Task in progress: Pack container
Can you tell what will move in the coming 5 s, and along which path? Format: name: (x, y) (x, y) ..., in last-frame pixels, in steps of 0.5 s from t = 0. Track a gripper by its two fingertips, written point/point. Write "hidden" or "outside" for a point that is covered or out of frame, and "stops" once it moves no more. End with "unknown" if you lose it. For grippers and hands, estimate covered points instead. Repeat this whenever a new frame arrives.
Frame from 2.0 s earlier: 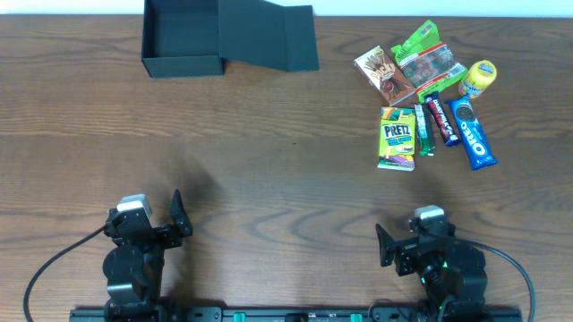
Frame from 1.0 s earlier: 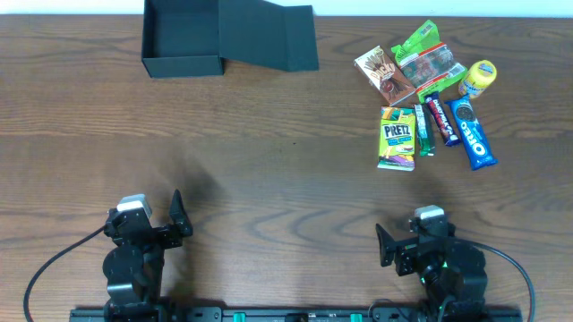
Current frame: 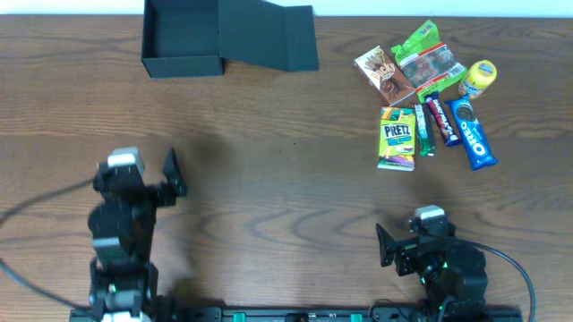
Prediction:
dark box with hinged lid: (227, 37) (227, 37) (227, 37) (227, 37) (230, 44) (233, 58) (237, 72) (240, 87) (240, 90) (240, 90) (244, 94)
left gripper: (172, 148)/(104, 165) (174, 54)/(109, 52) (185, 18)/(131, 16) (192, 38)/(146, 38) (203, 57)/(159, 58) (202, 52)/(155, 50) (199, 40)/(148, 35) (195, 29)/(141, 19) (169, 29)/(115, 25) (162, 41)/(114, 45) (171, 65)/(133, 71)

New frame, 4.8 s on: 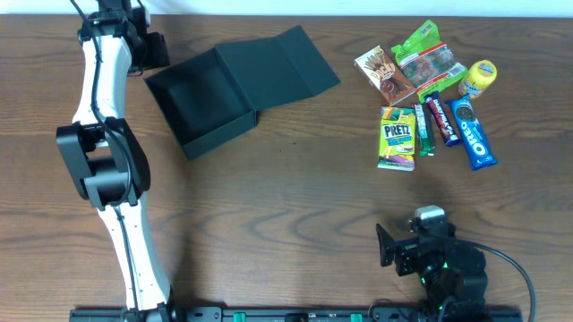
dark box with hinged lid: (240, 90) (250, 101) (261, 111) (268, 118) (269, 118) (269, 118) (269, 118) (265, 112) (263, 103) (265, 97) (285, 102)
left gripper: (165, 55)/(125, 64) (181, 78)/(145, 82) (197, 101)/(164, 99) (206, 101)/(174, 96) (221, 92)/(190, 85) (230, 96)/(200, 86) (229, 102)/(203, 95) (226, 104)/(205, 100) (226, 105)/(205, 104) (227, 100)/(207, 100) (251, 105)/(227, 102)

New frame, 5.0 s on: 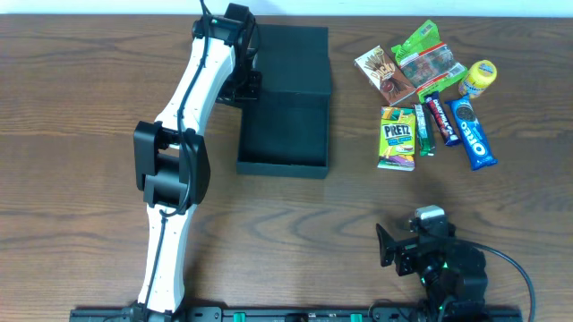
left gripper: (251, 105)/(227, 102) (254, 105)/(230, 102) (270, 103)/(227, 107) (267, 78)/(219, 78) (264, 54)/(211, 48) stops
right gripper: (377, 224)/(439, 215) (377, 224)/(439, 215) (377, 224)/(439, 215) (377, 222)/(440, 213) (378, 220)/(441, 211) (394, 155)/(453, 158) (413, 88)/(466, 102) (428, 30)/(478, 50) (433, 64)/(483, 72) (447, 98)/(488, 104) (452, 104)/(483, 106)

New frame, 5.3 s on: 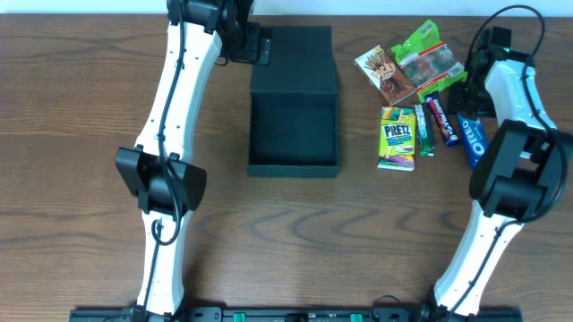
blue Oreo pack: (473, 133) (470, 134) (464, 138) (448, 95) (331, 102) (317, 123) (318, 132) (319, 133) (327, 133) stops
left gripper: (267, 50)/(213, 46) (267, 50)/(213, 46) (267, 50)/(213, 46) (257, 45)/(203, 43) (208, 38)/(156, 41) stops
right gripper: (455, 107)/(480, 107) (454, 109)/(475, 109) (450, 113)/(470, 112) (438, 68)/(460, 69) (320, 75)/(341, 76) (305, 98)/(327, 98) (306, 102)/(336, 103) (303, 109)/(337, 109) (301, 126)/(330, 124) (315, 79)/(350, 81) (394, 49)/(432, 61)

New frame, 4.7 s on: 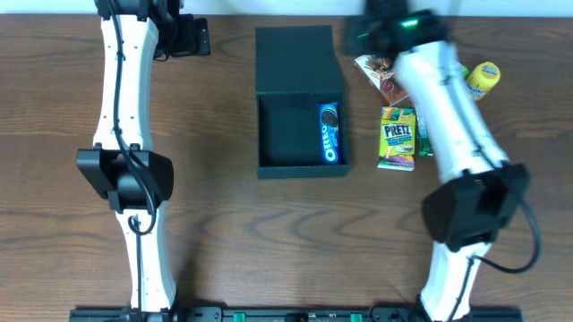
yellow candy bottle: (481, 81) (481, 81) hidden hidden hidden hidden hidden (479, 67) (479, 67) (479, 67) (474, 71)
right gripper: (349, 41)/(390, 45) (433, 56)/(468, 75) (435, 73)/(466, 97) (441, 91)/(469, 115) (442, 82)/(471, 107) (442, 78)/(468, 106) (451, 59)/(477, 86) (467, 28)/(493, 54) (497, 34)/(522, 65) (511, 53)/(533, 86) (500, 52)/(523, 83)

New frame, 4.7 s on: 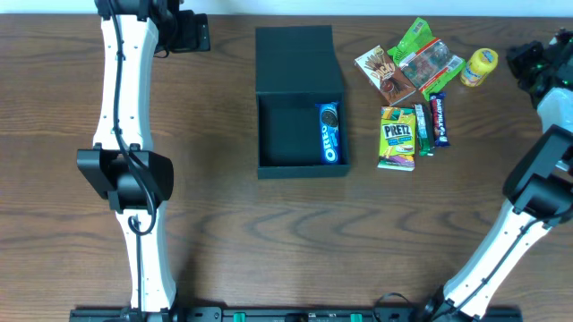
green snack bag: (426, 59) (426, 58) (426, 58) (425, 57) (425, 57) (425, 57) (426, 57) (427, 58) (388, 63) (339, 69) (308, 104)
yellow candy bottle: (479, 67) (471, 74) (463, 81) (456, 88) (456, 88) (456, 88) hidden hidden hidden (456, 88) (456, 88)
left gripper: (205, 36)/(152, 38) (205, 37)/(152, 39) (205, 38)/(152, 40) (205, 38)/(152, 41) (205, 39)/(152, 42) (205, 40)/(152, 43) (205, 40)/(152, 43) (205, 40)/(152, 43) (197, 42)/(144, 45) (186, 43)/(133, 47) (175, 44)/(122, 49)
right gripper: (509, 57)/(530, 89) (494, 48)/(518, 79) (480, 38)/(506, 69) (466, 29)/(494, 59) (442, 23)/(480, 45) (397, 40)/(441, 44) (396, 51)/(433, 54) (401, 55)/(421, 58) (367, 59)/(384, 61) (324, 64)/(340, 63) (290, 91)/(307, 89)

